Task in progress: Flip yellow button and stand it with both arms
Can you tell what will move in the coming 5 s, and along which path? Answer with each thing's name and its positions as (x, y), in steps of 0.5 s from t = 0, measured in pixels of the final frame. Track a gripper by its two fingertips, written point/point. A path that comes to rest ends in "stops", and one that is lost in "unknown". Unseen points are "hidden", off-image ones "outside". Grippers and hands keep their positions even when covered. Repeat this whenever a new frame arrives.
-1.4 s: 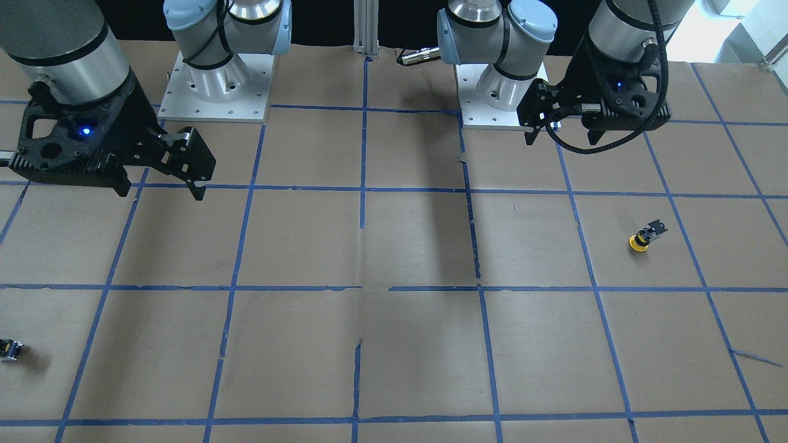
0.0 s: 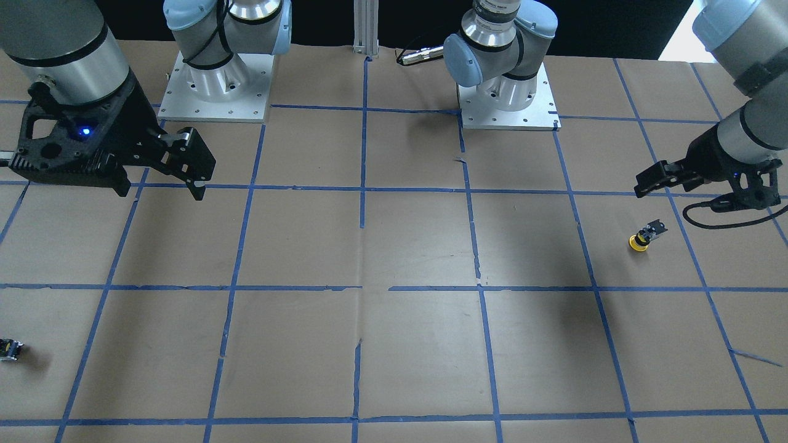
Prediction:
yellow push button: (648, 235) (648, 235) (648, 235) (648, 235) (648, 235) (648, 235) (648, 235) (631, 230) (581, 215) (530, 200) (461, 174)
robot's left gripper: (682, 187)/(638, 193) (693, 218)/(656, 229) (668, 236)/(634, 246) (672, 232)/(637, 242) (670, 231)/(636, 241) (670, 230)/(639, 240) (665, 233)/(640, 240) (657, 233)/(643, 237) (634, 222)/(622, 225) (565, 209)/(551, 206) (469, 181)/(458, 171)
robot's right gripper: (199, 195)/(130, 191) (199, 195)/(130, 191) (198, 195)/(129, 191) (198, 195)/(129, 192) (199, 196)/(130, 192) (199, 196)/(130, 193) (198, 197)/(129, 193) (198, 197)/(129, 193) (198, 197)/(129, 194) (197, 197)/(128, 194) (165, 198)/(93, 192)

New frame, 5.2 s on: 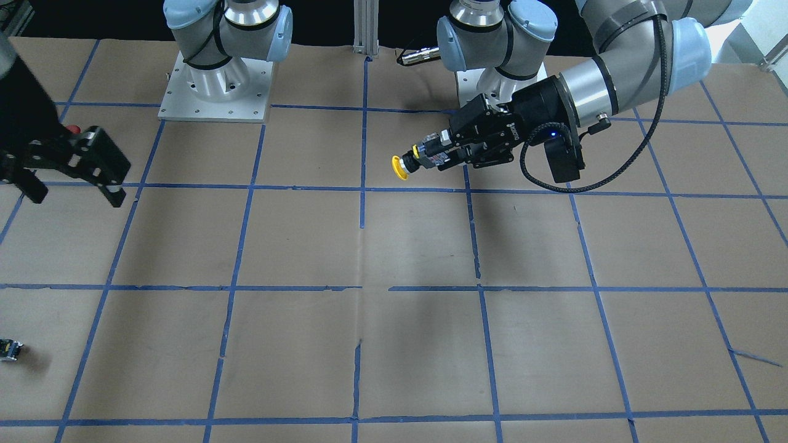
yellow push button: (420, 156) (363, 105) (320, 67) (316, 67) (313, 65) (312, 59) (311, 55) (312, 50) (312, 47) stops
robot's left gripper: (433, 164)/(424, 152) (364, 108)/(358, 88) (333, 79)/(329, 56) (328, 80)/(325, 57) (328, 82)/(324, 56) (327, 78)/(323, 50) (327, 73)/(323, 44) (327, 68)/(323, 39) (327, 66)/(324, 36) (327, 63)/(324, 33) (327, 60)/(324, 29)
robot's right gripper: (116, 201)/(44, 197) (18, 191)/outside (63, 171)/(47, 183) (128, 164)/(136, 183) (208, 142)/(217, 170) (243, 112)/(249, 140) (234, 86)/(249, 121) (253, 90)/(269, 119) (277, 77)/(287, 102) (284, 46)/(293, 79) (291, 41)/(298, 73)

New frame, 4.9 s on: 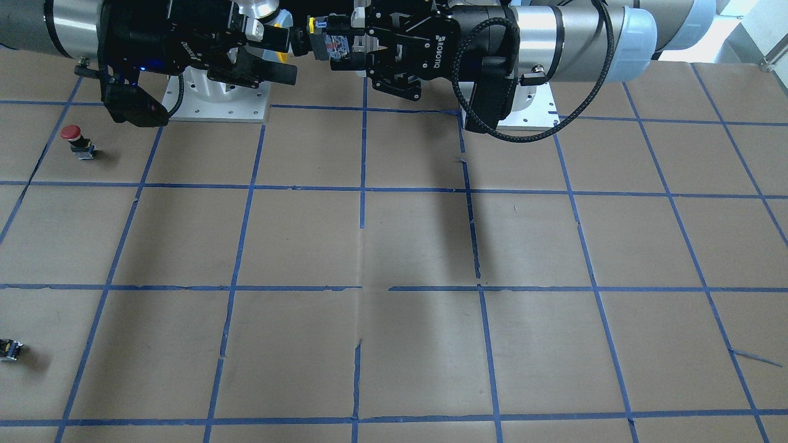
yellow push button: (313, 41) (313, 43) (313, 44) (312, 44) (312, 43) (295, 66) (269, 95) (208, 136) (146, 177) (97, 207) (76, 214)
robot's left gripper: (327, 59)/(324, 29) (328, 63)/(324, 33) (328, 64)/(324, 34) (328, 64)/(324, 35) (342, 81)/(336, 15) (359, 92)/(355, 28) (378, 113)/(372, 56) (400, 164)/(378, 128) (458, 207)/(421, 192) (519, 220)/(473, 224) (566, 176)/(509, 178)
robot's right gripper: (289, 42)/(297, 74) (296, 34)/(301, 65) (300, 38)/(304, 63) (303, 45)/(306, 61) (303, 44)/(305, 60) (305, 49)/(303, 64) (272, 98)/(258, 107) (204, 158)/(186, 153) (154, 199)/(137, 189) (78, 223)/(62, 211) (50, 235)/(33, 225)

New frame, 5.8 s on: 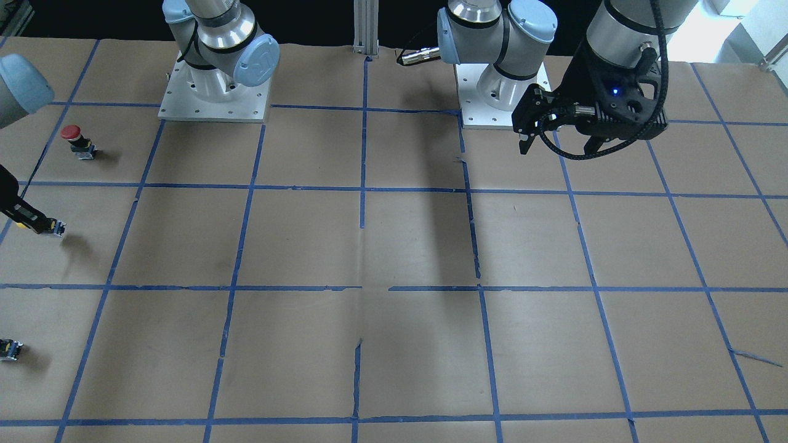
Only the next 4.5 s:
robot's left gripper: (584, 155)/(525, 151) (583, 151)/(523, 146) (583, 149)/(523, 145) (583, 148)/(524, 144) (583, 149)/(524, 144) (583, 147)/(523, 143) (582, 147)/(523, 143) (583, 146)/(523, 141) (585, 143)/(526, 139) (588, 139)/(528, 136)
robot's right gripper: (42, 230)/(26, 220) (46, 233)/(30, 223) (37, 238)/(15, 224) (27, 246)/outside (0, 242)/outside (35, 220)/outside (162, 207)/(100, 192) (183, 200)/(121, 187) (196, 196)/(133, 186) (228, 194)/(165, 187)

